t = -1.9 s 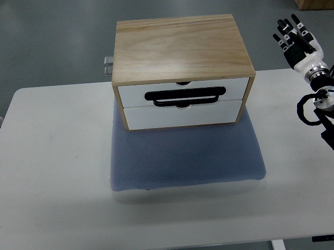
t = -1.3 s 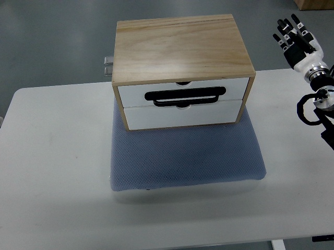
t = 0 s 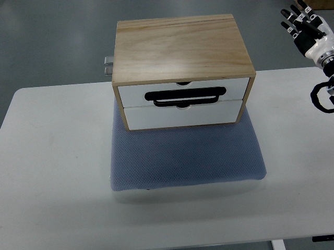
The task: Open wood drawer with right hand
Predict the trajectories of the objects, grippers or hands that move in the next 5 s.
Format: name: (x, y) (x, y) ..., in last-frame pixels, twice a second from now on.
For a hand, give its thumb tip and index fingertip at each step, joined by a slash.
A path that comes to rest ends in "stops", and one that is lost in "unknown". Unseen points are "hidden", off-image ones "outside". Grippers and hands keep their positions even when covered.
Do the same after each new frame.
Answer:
right robot hand: (283, 11)/(299, 1) (253, 31)/(248, 13) (223, 50)/(196, 25) (198, 71)/(155, 42) (199, 101)/(157, 75) (198, 120)/(158, 98) (194, 121)/(160, 97) (199, 122)/(168, 97) (200, 123)/(171, 96) (200, 125)/(173, 98) (201, 128)/(173, 101)

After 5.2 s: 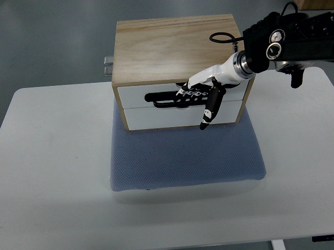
wooden drawer with white front and black handle: (184, 93) (183, 98) (184, 103) (186, 106) (187, 110) stops
right robot hand: (202, 129)/(173, 102) (202, 137)/(172, 111) (202, 145)/(169, 119) (206, 154)/(170, 129) (211, 163)/(171, 139) (211, 168)/(170, 143) (207, 161)/(168, 135) (205, 147)/(160, 119) (176, 48)/(139, 1) outside (273, 0)/(288, 0)

